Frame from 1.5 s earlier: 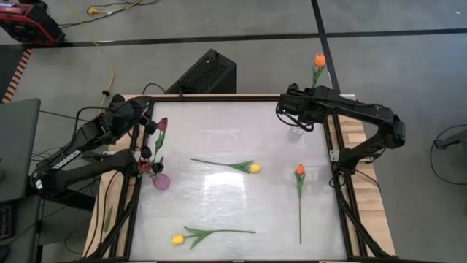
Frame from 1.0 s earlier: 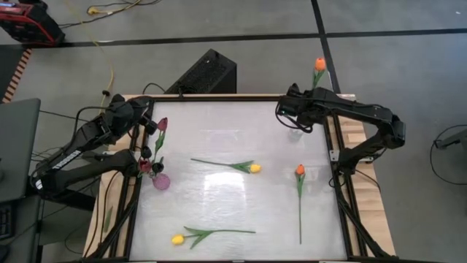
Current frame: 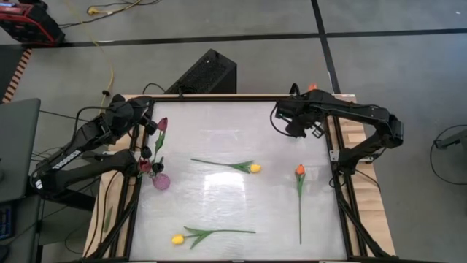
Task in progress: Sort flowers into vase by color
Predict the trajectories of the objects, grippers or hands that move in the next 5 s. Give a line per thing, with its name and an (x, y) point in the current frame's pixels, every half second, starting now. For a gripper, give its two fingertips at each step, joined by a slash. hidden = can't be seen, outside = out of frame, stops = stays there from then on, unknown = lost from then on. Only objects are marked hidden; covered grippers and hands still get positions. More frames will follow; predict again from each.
orange tulip: (300, 200) (300, 200) (300, 200) (300, 200) (300, 200) (296, 196) (285, 187) (279, 160) (287, 118) (295, 105) (296, 107)
robot's left gripper: (145, 103)/(151, 107) (147, 104)/(152, 108) (150, 105)/(155, 110) (153, 108)/(157, 112) (154, 109)/(158, 114) (154, 109)/(158, 114) (154, 109)/(158, 114) (155, 111)/(159, 116) (151, 110)/(155, 115) stops
robot's right gripper: (305, 119)/(302, 116) (289, 146)/(287, 139) (271, 162)/(273, 157) (291, 193)/(296, 189) (297, 200)/(303, 197) (297, 199)/(303, 197) (295, 196)/(296, 196) (272, 158)/(272, 158) (284, 114)/(284, 114) (293, 104)/(293, 104) (295, 105)/(295, 105)

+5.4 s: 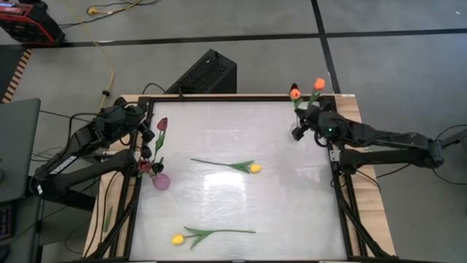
orange tulip: (297, 110) (298, 115) (293, 119) stops
yellow tulip: (231, 165) (231, 165) (231, 165) (231, 165) (231, 165) (231, 165) (231, 165) (241, 164) (282, 153) (310, 128) (324, 111)
robot's right gripper: (294, 110)/(296, 109) (297, 115)/(302, 111) (291, 131)/(297, 123) (284, 159)/(288, 151) (259, 185)/(261, 174) (230, 176)/(232, 165) (227, 169)/(229, 161) (234, 167)/(234, 166) (285, 155)/(285, 154) (312, 131)/(311, 131) (319, 112)/(319, 111)

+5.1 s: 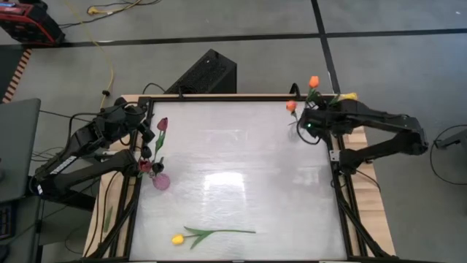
yellow tulip: (326, 108) (335, 104) (333, 104) (331, 105) (327, 107) (320, 111) (317, 116) (316, 121) stops
robot's right gripper: (322, 110)/(321, 109) (331, 106)/(330, 105) (331, 105)/(330, 105) (332, 103)/(331, 103) (325, 112)/(325, 111) (315, 114)/(314, 113) (311, 121)/(309, 117) (304, 129)/(301, 120) (276, 150)/(277, 141) (250, 201)/(250, 192) (222, 233)/(221, 227)

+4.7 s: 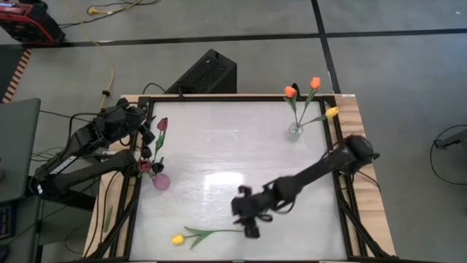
yellow tulip: (209, 235) (209, 235) (209, 234) (217, 228) (228, 199) (244, 184) (253, 186) (252, 185) (252, 184) (249, 186) (247, 187)
robot's right gripper: (235, 223)/(234, 215) (222, 232)/(221, 225) (226, 232)/(225, 227) (233, 227)/(233, 227) (245, 197)/(245, 197) (260, 185)/(260, 185) (268, 183)/(269, 179) (260, 187)/(261, 183) (259, 185)/(260, 181) (258, 189)/(259, 185) (255, 188)/(256, 184)

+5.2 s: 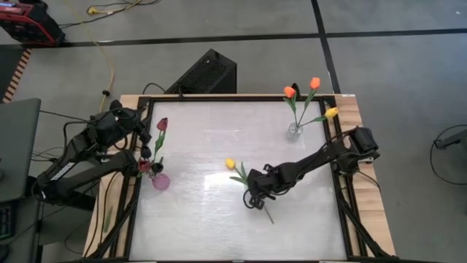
yellow tulip: (247, 187) (247, 185) (254, 168) (265, 148) (292, 120) (300, 108) (299, 105) (299, 102) (297, 102) (293, 103) (290, 109)
robot's right gripper: (253, 190)/(255, 187) (256, 190)/(257, 188) (255, 179)/(255, 179) (271, 151)/(271, 151) (291, 124)/(291, 124) (299, 108)/(299, 108) (298, 105)/(299, 105) (298, 103)/(298, 103) (295, 104)/(295, 104) (296, 105)/(298, 104) (297, 110)/(303, 106)

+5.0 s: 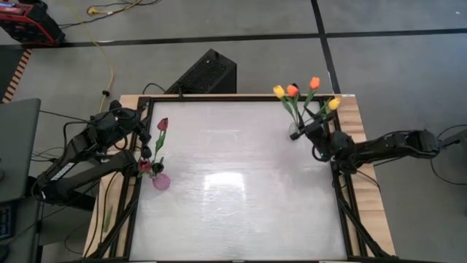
robot's left gripper: (146, 109)/(150, 114) (146, 109)/(150, 114) (146, 104)/(151, 109) (156, 107)/(160, 110) (168, 111)/(172, 114) (173, 119)/(177, 123) (174, 119)/(177, 123) (174, 120)/(177, 124) (172, 125)/(176, 128) stops
robot's right gripper: (297, 110)/(303, 106) (283, 123)/(290, 116) (271, 170)/(271, 162) (251, 176)/(250, 172) (253, 166)/(253, 166) (263, 146)/(263, 145) (280, 144)/(280, 144) (285, 154)/(285, 154) (287, 153)/(287, 151) stops

